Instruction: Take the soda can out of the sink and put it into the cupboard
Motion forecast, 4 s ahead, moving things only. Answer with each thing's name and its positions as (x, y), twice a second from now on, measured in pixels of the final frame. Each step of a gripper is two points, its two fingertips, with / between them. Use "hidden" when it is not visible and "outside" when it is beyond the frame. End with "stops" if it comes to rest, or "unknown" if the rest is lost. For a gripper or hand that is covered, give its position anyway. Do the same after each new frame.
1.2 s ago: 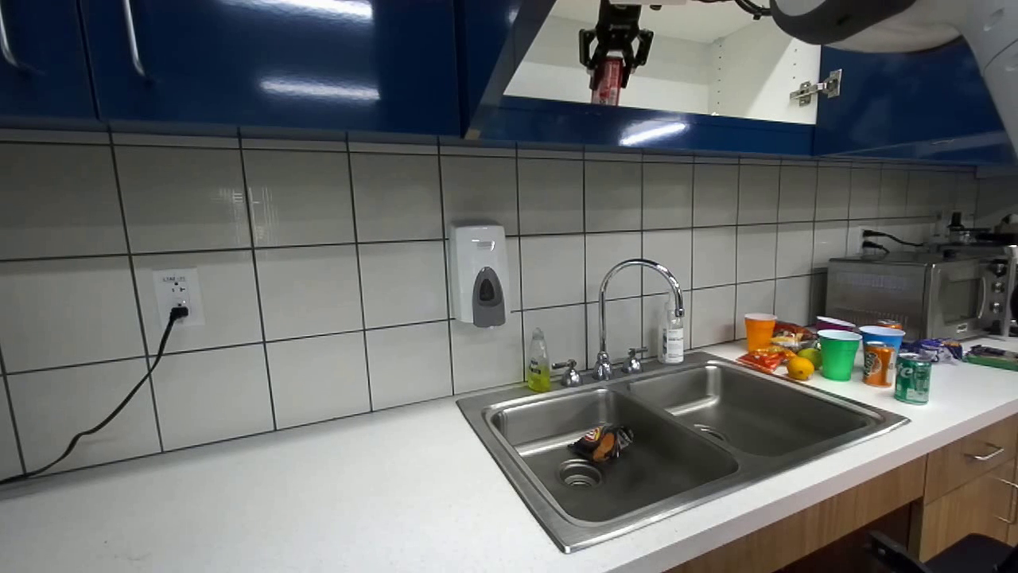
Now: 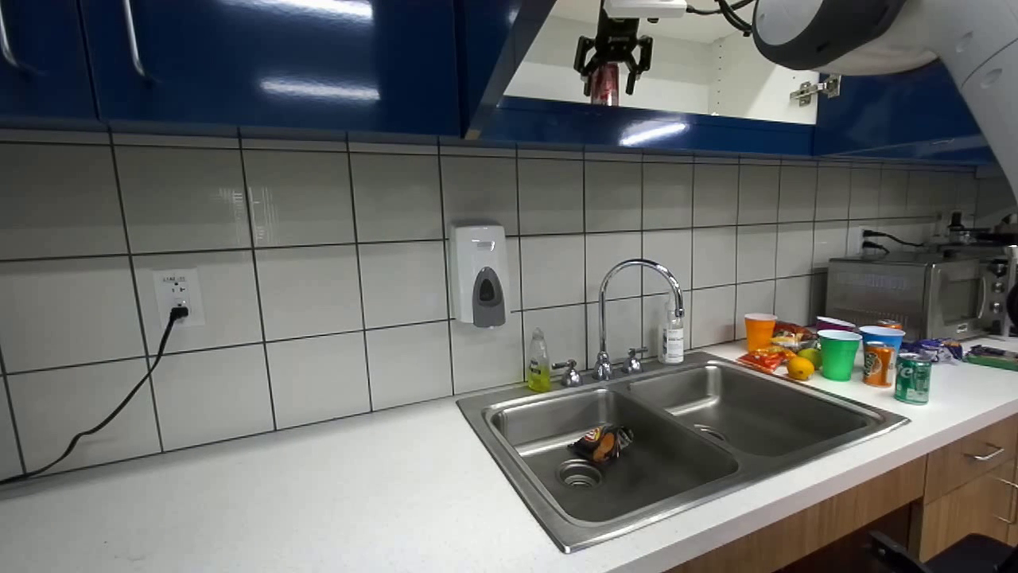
gripper: (628, 93)/(590, 96) (626, 85)/(587, 87) (632, 70)/(592, 70) (628, 60)/(588, 60) (626, 57)/(585, 57) (634, 67)/(591, 69) (650, 91)/(606, 93) (661, 114)/(616, 117) (670, 138)/(625, 140)

